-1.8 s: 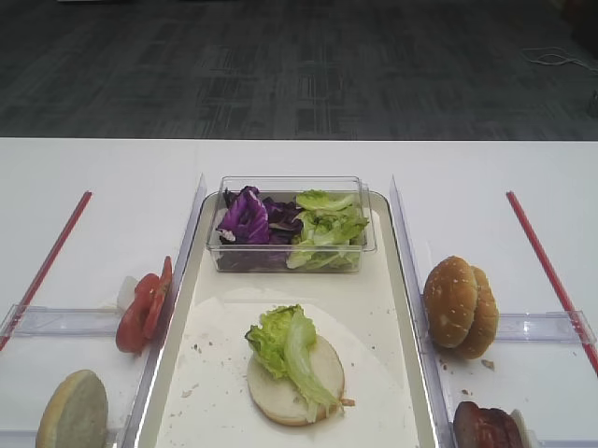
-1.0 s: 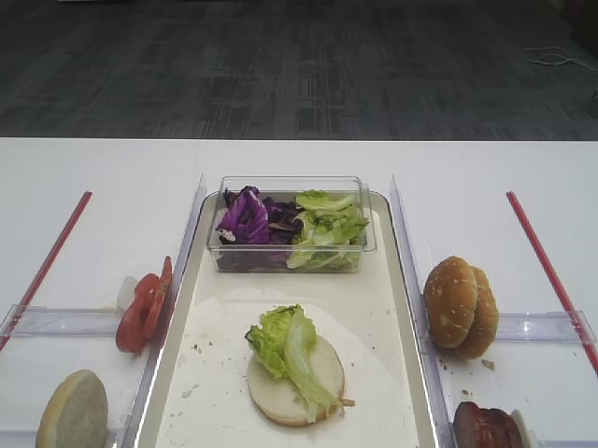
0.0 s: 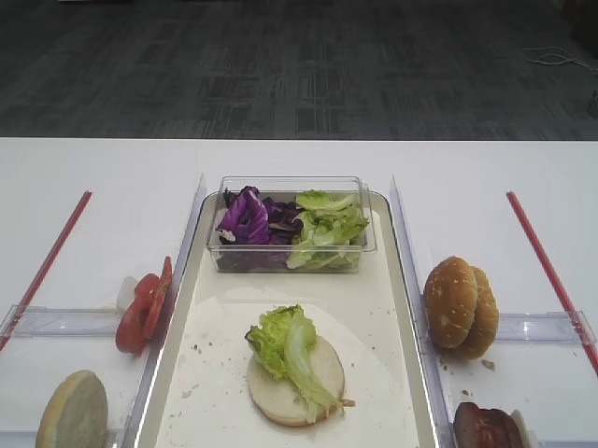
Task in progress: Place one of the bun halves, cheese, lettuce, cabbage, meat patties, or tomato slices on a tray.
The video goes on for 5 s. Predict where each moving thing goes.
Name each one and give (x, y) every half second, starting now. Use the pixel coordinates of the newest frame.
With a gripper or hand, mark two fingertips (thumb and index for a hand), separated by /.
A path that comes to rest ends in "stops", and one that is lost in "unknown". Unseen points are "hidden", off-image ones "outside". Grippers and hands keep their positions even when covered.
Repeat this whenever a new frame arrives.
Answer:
human hand on the left: outside outside outside outside outside outside outside outside (277, 62)/(264, 64) (329, 47)/(316, 48) (373, 54)/(358, 56)
human hand on the right: outside outside outside outside outside outside outside outside outside (512, 29)/(521, 30) (557, 12)/(567, 14)
robot's right gripper: outside outside outside (544, 340)/outside (479, 357)/(561, 365) (471, 356)/(552, 364) (458, 365)/(538, 371) (420, 398)/(497, 398) (416, 411)/(491, 410) (420, 422)/(478, 421) (421, 427)/(475, 425)

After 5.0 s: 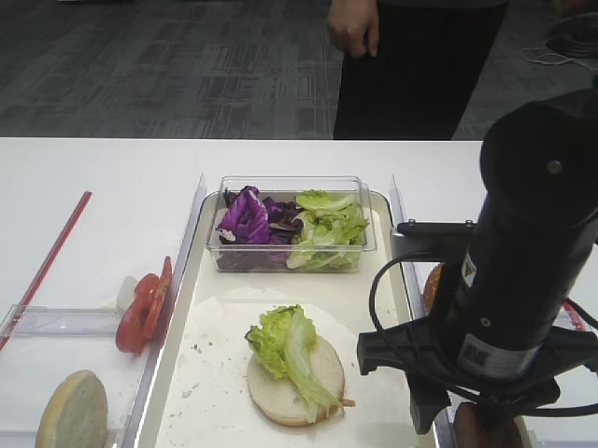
round pink meat slice: (468, 433) (468, 433) (468, 433) (468, 433) (468, 433) (466, 425) (463, 416) (461, 408) (392, 374) (302, 388) (260, 357)
human hand on the left: (373, 54)/(358, 56) (352, 38)/(338, 38) (320, 31)/(306, 29) (217, 38)/(204, 38) (47, 16)/(36, 21) (77, 22)/(68, 27) (108, 28)/(100, 33) (139, 34)/(132, 40) (306, 15)/(293, 22) (243, 30)/(232, 30) (242, 33)/(230, 34)
human hand on the right: (557, 12)/(567, 14) (521, 32)/(532, 34) (498, 41)/(508, 43) (417, 46)/(427, 47) (262, 36)/(274, 36) outside outside outside (417, 6)/(423, 7) (427, 11)/(434, 12) (410, 11)/(418, 11)
robot's right gripper: (421, 427)/(475, 425) (426, 431)/(475, 430) (433, 430)/(468, 429) (452, 432)/(462, 432) (453, 432)/(462, 432) (455, 434)/(464, 434) (462, 430)/(471, 430) (454, 398)/(463, 398) (398, 360)/(407, 360) (305, 368)/(313, 369) (262, 337)/(268, 339)

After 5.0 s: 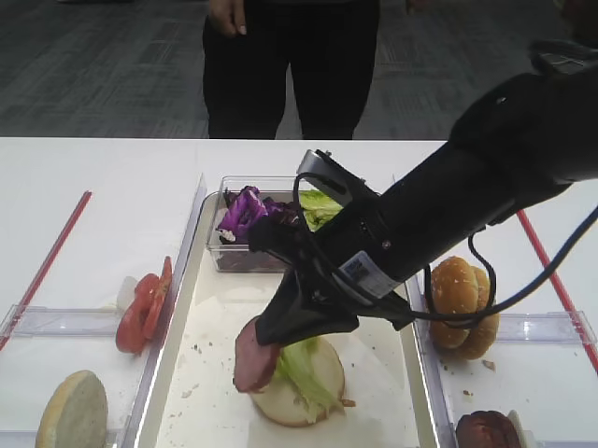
round pink meat slice: (257, 354) (265, 351) (270, 354) (273, 358) (275, 360) (278, 362) stops
human hand on the left: (243, 33)/(231, 35) (108, 20)/(98, 24) outside outside outside outside outside outside outside outside outside
human hand on the right: (408, 11)/(417, 11) (299, 19)/(309, 20) (210, 33)/(222, 37) (119, 54)/(129, 59) (16, 80)/(22, 84) outside outside outside outside outside outside
robot's right gripper: (261, 335)/(267, 337) (270, 328)/(275, 331) (278, 341)/(283, 344) (281, 340)/(287, 343) (281, 340)/(292, 345) (281, 343)/(302, 352) (302, 319)/(327, 326) (323, 277)/(359, 283) (358, 229)/(409, 231) (372, 204)/(423, 202) (428, 173)/(479, 174)

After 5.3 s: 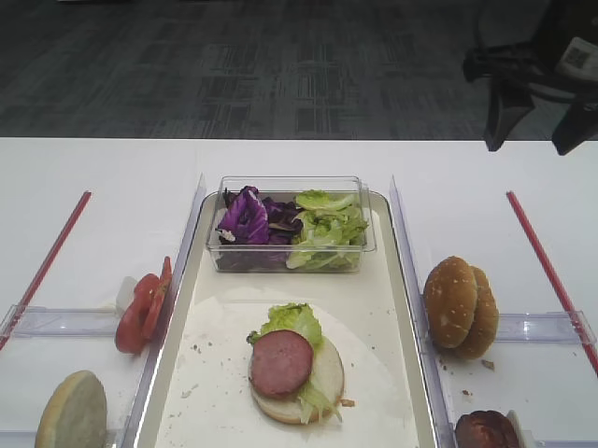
robot's right gripper: (492, 144)/(544, 147) (531, 138)/(584, 139) (557, 173)/outside outside outside outside outside outside outside outside outside

